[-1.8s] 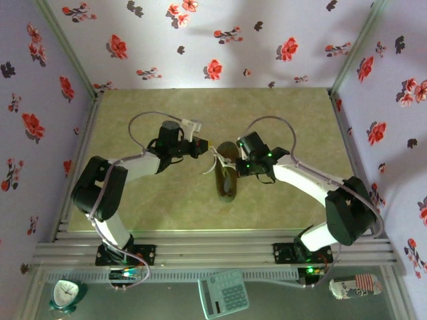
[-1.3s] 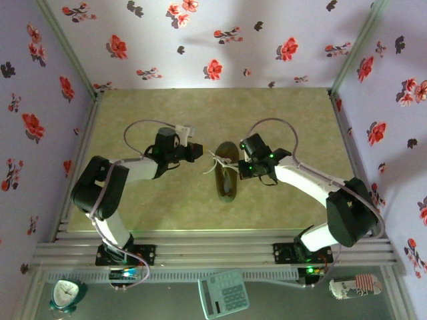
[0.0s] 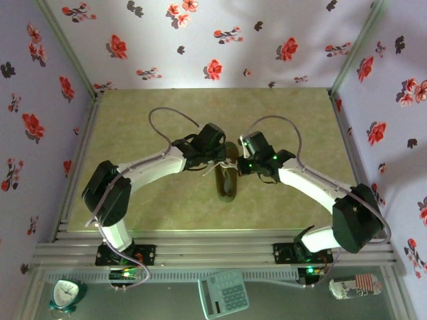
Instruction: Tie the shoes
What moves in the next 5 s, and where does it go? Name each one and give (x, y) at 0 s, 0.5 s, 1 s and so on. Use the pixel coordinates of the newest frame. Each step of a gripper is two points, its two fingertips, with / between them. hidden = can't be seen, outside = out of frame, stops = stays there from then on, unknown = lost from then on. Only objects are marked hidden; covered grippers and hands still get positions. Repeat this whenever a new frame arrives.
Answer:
robot's left gripper: (215, 152)/(223, 151) (214, 152)/(221, 150) (214, 154)/(222, 152) (215, 153)/(222, 151) (215, 153)/(221, 152) (215, 151)/(216, 151) (215, 143)/(216, 143) (221, 155)/(221, 155) (219, 170)/(219, 170) (211, 176)/(212, 176) (205, 175)/(205, 175)
robot's right gripper: (241, 164)/(241, 164) (241, 164)/(241, 164) (239, 159)/(239, 159) (239, 159)/(239, 159) (238, 159)/(239, 159) (238, 159)/(239, 159) (243, 163)/(243, 163) (247, 167)/(247, 166) (247, 161)/(247, 161) (246, 157)/(247, 157) (246, 157)/(247, 157)

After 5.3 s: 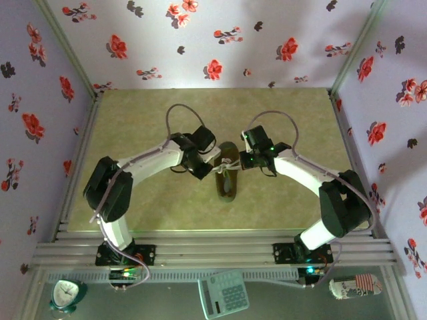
robot's left gripper: (203, 173)/(203, 173) (206, 168)/(216, 175) (212, 173)/(220, 180) (211, 171)/(217, 177) (211, 170)/(218, 176) (213, 170)/(218, 175) (215, 171)/(216, 172) (213, 174)/(214, 174) (211, 165)/(212, 165) (205, 162)/(205, 162) (199, 162)/(199, 162)
robot's right gripper: (247, 158)/(247, 158) (247, 159)/(248, 158) (247, 159)/(247, 159) (246, 158)/(247, 158) (246, 159)/(247, 159) (246, 159)/(247, 159) (246, 154)/(246, 154) (246, 153)/(246, 153) (251, 162)/(251, 162) (260, 166)/(260, 166) (267, 165)/(267, 165)

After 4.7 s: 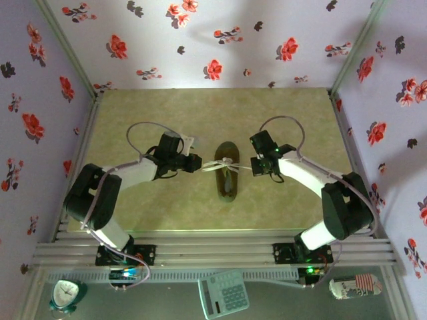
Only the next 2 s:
robot's left gripper: (202, 162)/(202, 162) (197, 162)/(197, 162) (195, 161)/(200, 162) (154, 134)/(178, 136) (121, 144)/(146, 144)
robot's right gripper: (263, 167)/(263, 167) (267, 165)/(268, 165) (263, 166)/(269, 166) (276, 142)/(300, 147) (289, 148)/(312, 153)

